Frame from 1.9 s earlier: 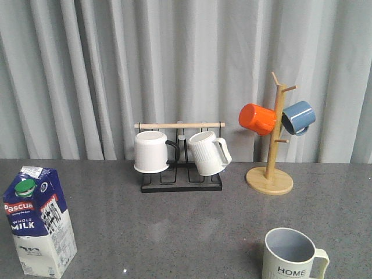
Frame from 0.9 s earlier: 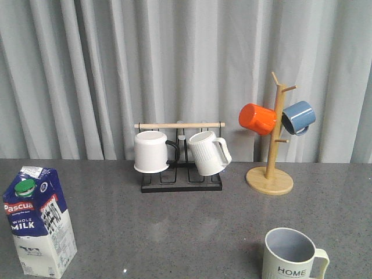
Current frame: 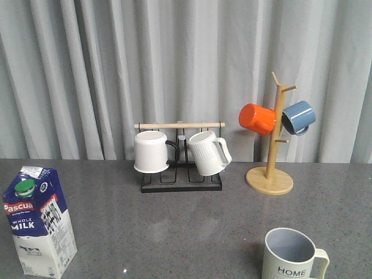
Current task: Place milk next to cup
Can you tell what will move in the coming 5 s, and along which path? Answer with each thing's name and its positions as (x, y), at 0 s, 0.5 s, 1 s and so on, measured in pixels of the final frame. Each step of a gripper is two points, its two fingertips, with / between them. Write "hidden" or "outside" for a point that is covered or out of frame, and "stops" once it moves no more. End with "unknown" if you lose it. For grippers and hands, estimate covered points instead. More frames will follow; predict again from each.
white HOME mug: (292, 259) (292, 259) (292, 259) (292, 259) (292, 259) (292, 259) (292, 259) (287, 257) (286, 248) (227, 234) (209, 249)
robot's right gripper: outside outside outside outside outside outside outside (308, 267)/(330, 265) (312, 259)/(314, 259) (239, 221)/(240, 220) (226, 253)/(234, 250)

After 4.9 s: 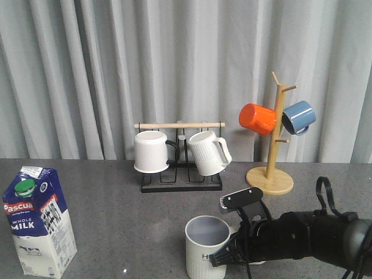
blue and white milk carton: (40, 223) (40, 223) (40, 223) (40, 223) (40, 223) (40, 223) (40, 223) (40, 223) (44, 221) (86, 208) (123, 203)
robot's left gripper: outside outside outside outside outside outside outside/(24, 167) (6, 195)/(41, 193) (19, 205)/(41, 203) (65, 185)/(81, 180) (104, 185)/(119, 182)
robot's right gripper: (228, 250)/(232, 249) (226, 256)/(241, 250) (251, 263)/(265, 256) outside outside stops

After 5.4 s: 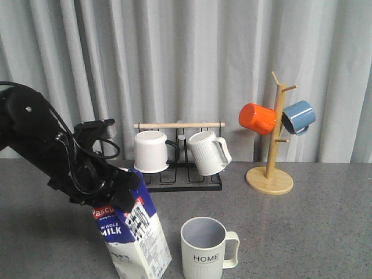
blue and white milk carton: (133, 226) (138, 234) (142, 236) (144, 237) stops
robot's left gripper: (116, 209)/(132, 209) (122, 219)/(138, 220) (121, 219)/(150, 221) (109, 186)/(139, 187) (28, 129)/(32, 129) outside outside outside outside stops

